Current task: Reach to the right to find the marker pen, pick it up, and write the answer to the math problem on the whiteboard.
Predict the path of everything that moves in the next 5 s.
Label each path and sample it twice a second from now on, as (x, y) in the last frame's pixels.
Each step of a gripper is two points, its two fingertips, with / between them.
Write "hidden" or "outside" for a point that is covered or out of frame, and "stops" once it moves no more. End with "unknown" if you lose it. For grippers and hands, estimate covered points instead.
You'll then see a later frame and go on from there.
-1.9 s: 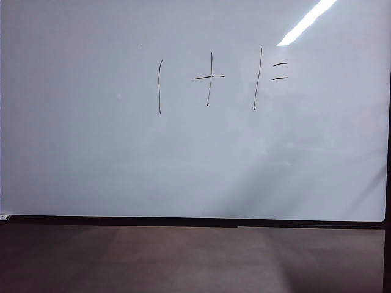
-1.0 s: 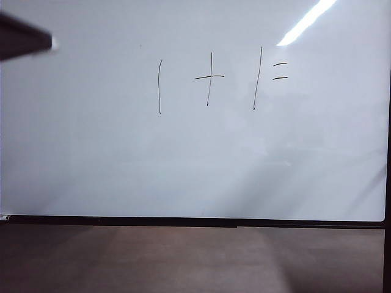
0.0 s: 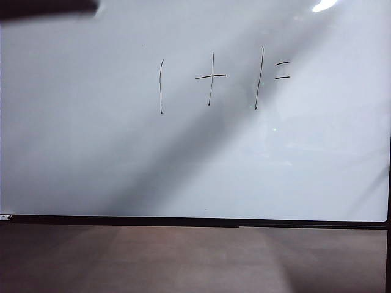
marker pen: hidden hidden hidden hidden hidden hidden hidden hidden hidden (354, 15) (339, 30)
left gripper: (98, 4)/(96, 10) outside outside (283, 57)/(281, 54) (282, 58)/(279, 54) (281, 58)/(279, 55) (274, 58)/(271, 54) outside (274, 2)/(271, 0) stops
right gripper: outside outside outside outside outside outside outside outside outside (364, 15)/(365, 11) (348, 30)/(349, 26)

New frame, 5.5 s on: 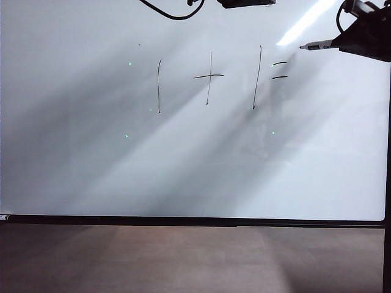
marker pen: (323, 45) (319, 45) (320, 45) (338, 46) (354, 44) (357, 49) (354, 58) (357, 48) (359, 46) (359, 46) (358, 53)
right gripper: (332, 45)/(333, 41) (328, 46)/(329, 41) (329, 45)/(330, 41) (346, 46)/(347, 42) (362, 44)/(363, 39) (364, 50)/(365, 45) (362, 59)/(363, 54) (364, 49)/(365, 43) (366, 47)/(367, 41) (366, 48)/(367, 42) (364, 55)/(366, 50)

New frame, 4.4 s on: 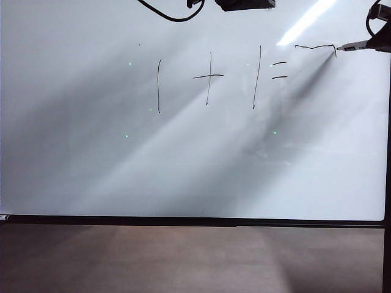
marker pen: (359, 45) (358, 52) (357, 57) (356, 65) (356, 67) (321, 70) (320, 64) (320, 62) (321, 62) (319, 62) (317, 63)
right gripper: (367, 46)/(368, 41) (364, 54)/(366, 48) (362, 60)/(365, 55) (362, 69)/(364, 63) (362, 70)/(364, 64) (329, 73)/(330, 67) (327, 67)/(329, 61) (327, 64)/(329, 59) (327, 64)/(329, 59) (326, 65)/(327, 59) (324, 66)/(325, 60)

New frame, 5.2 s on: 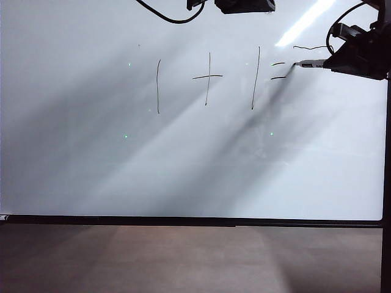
marker pen: (317, 63) (322, 65) (341, 65) (356, 63) (346, 51) (324, 57) (318, 56) (317, 61) (315, 81) (321, 92) (371, 75)
right gripper: (323, 66)/(325, 60) (329, 67)/(331, 62) (347, 67)/(349, 62) (362, 65)/(364, 60) (353, 53)/(355, 48) (331, 59)/(333, 53) (325, 58)/(326, 53) (323, 63)/(325, 58) (321, 85)/(323, 79) (327, 95)/(329, 90) (373, 87)/(374, 81)

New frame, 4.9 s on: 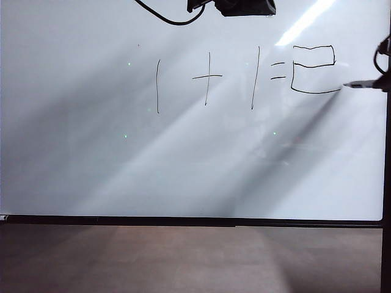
marker pen: (367, 84) (386, 39) hidden hidden hidden hidden hidden hidden hidden hidden hidden
left gripper: (276, 13)/(272, 10) (275, 13)/(272, 10) (274, 13)/(271, 10) (275, 13)/(272, 10) (274, 13)/(271, 10) (274, 13)/(271, 10) (258, 26)/(255, 22) outside outside outside outside

